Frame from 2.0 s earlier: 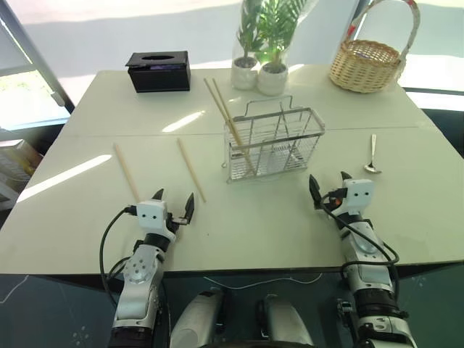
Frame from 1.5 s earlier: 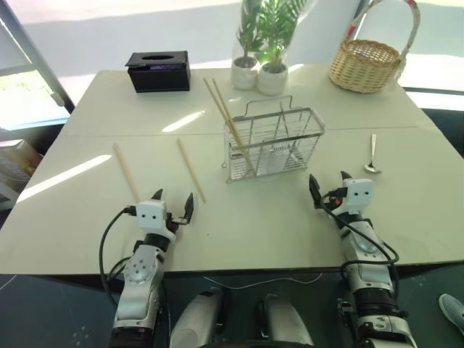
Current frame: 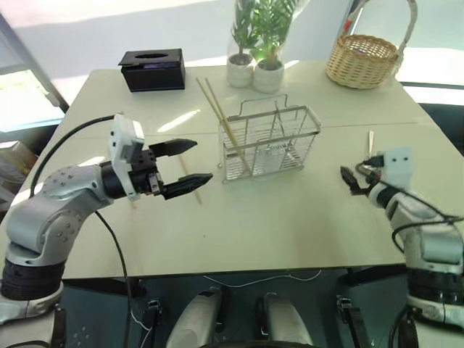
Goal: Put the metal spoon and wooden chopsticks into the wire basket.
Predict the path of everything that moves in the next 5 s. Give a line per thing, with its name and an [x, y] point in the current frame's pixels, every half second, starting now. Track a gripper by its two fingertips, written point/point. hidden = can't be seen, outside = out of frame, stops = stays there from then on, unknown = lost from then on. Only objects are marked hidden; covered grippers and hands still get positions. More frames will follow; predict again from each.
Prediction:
metal spoon: [370, 152] [367, 151] [365, 150] [364, 149] [364, 149] [360, 147] [353, 105] [347, 62] [327, 62] [308, 71] [300, 86]
left gripper: [197, 143]/[213, 175] [204, 158]/[222, 187] [206, 160]/[226, 189] [204, 158]/[226, 186] [203, 157]/[225, 184] [202, 153]/[225, 181] [203, 152]/[227, 179] [204, 150]/[228, 178] [195, 149]/[220, 175] [184, 147]/[210, 172] [176, 145]/[203, 170]
right gripper: [341, 167]/[374, 162] [354, 151]/[387, 149] [346, 147]/[378, 146] [349, 151]/[378, 149] [347, 150]/[375, 149] [358, 147]/[365, 147] [351, 108]/[357, 107] [344, 68]/[350, 67] [325, 67]/[331, 66] [306, 78]/[312, 77] [298, 94]/[304, 93]

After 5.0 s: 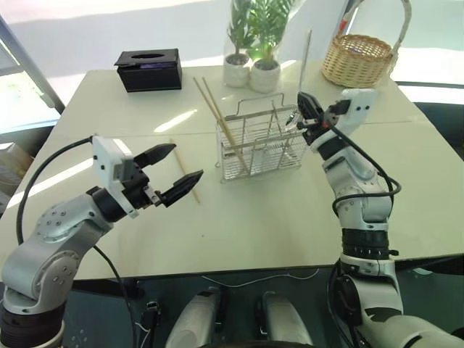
metal spoon: [300, 86] [296, 127] [297, 128] [299, 128] [300, 127] [301, 127] [303, 128] [306, 129] [304, 128] [302, 127] [310, 125]
wooden chopstick: [185, 171] [185, 171] [186, 171] [186, 170] [187, 170] [188, 169] [190, 169] [191, 169] [186, 171] [183, 169] [154, 98]
wooden chopstick: hidden hidden hidden [120, 175] [121, 174] [121, 173] [124, 172] [128, 172] [125, 173] [124, 174] [128, 170]
left gripper: [176, 145]/[203, 170] [168, 148]/[196, 169] [149, 157]/[181, 166] [138, 163]/[172, 163] [142, 159]/[176, 159] [155, 155]/[188, 154] [167, 161]/[199, 160] [175, 162]/[199, 160] [183, 164]/[188, 164] [180, 161]/[186, 161] [151, 97]/[157, 97]
right gripper: [298, 94]/[304, 93] [291, 95]/[322, 85] [301, 114]/[327, 93] [310, 156]/[325, 133] [309, 163]/[322, 136] [305, 165]/[318, 139] [302, 165]/[317, 138] [301, 164]/[317, 137] [303, 163]/[319, 136] [314, 173]/[326, 146] [314, 176]/[327, 149]

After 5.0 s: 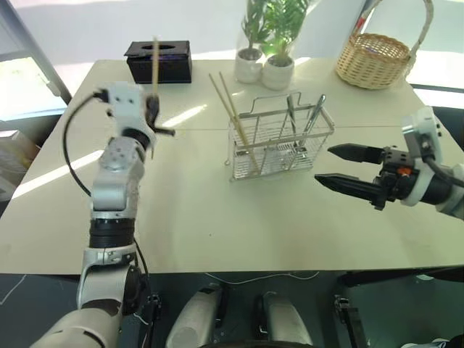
wooden chopstick: [154, 98] [180, 47] [238, 57] [264, 83] [274, 112] [271, 111] [269, 111] [266, 112] [267, 112] [274, 112] [271, 111]
wooden chopstick: [128, 170] [131, 169] [131, 169] [132, 169] [132, 169] [131, 169] [129, 170] [128, 171] [137, 143] [156, 71] [239, 57]
left gripper: [151, 97]/[157, 97] [174, 17]/[180, 17] [237, 36]/[243, 36] [265, 56]/[275, 59] [260, 61]/[284, 68] [220, 60]/[252, 64] [176, 105]/[203, 105] [132, 149]/[154, 145] [129, 137]/[139, 135] [150, 65]/[158, 64] [238, 31]/[244, 33]
right gripper: [314, 176]/[327, 149] [321, 166]/[337, 140] [320, 165]/[337, 141] [318, 164]/[337, 141] [318, 162]/[337, 138] [314, 163]/[331, 138] [304, 173]/[319, 145] [294, 182]/[306, 152] [293, 181]/[305, 151] [301, 171]/[314, 144] [317, 158]/[336, 133]

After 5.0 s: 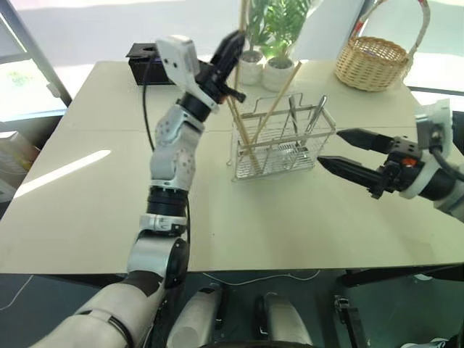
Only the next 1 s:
wooden chopstick: [239, 57] [269, 70] [276, 109]
left gripper: [238, 31]/[244, 33] [267, 65]/[273, 67] [262, 83]/[283, 94]

